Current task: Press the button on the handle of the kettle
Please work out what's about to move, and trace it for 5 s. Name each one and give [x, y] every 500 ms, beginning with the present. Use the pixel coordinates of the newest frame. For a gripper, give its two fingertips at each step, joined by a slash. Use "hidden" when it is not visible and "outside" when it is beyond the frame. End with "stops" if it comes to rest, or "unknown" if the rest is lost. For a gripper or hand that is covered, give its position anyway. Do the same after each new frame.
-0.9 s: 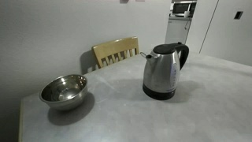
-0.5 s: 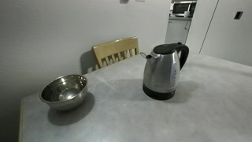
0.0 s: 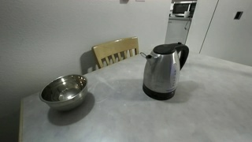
gripper: outside outside outside outside [200, 2]/[213, 6] [192, 17]/[204, 18] [193, 17]/[201, 18] [186, 32]/[185, 33] [175, 36]/[174, 36] [178, 37]/[177, 37] [181, 40]/[181, 40]

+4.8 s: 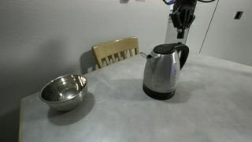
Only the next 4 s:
black kettle lid: [165, 49] [165, 49] [168, 45] [171, 41] stops
gripper: [180, 39]/[180, 39] [181, 42]/[181, 42] [182, 43]/[182, 43] [186, 44]/[186, 44] [185, 44]/[185, 44] [189, 37]/[189, 37] [195, 26]/[194, 26] [197, 23]/[193, 23] [197, 20]/[189, 20]

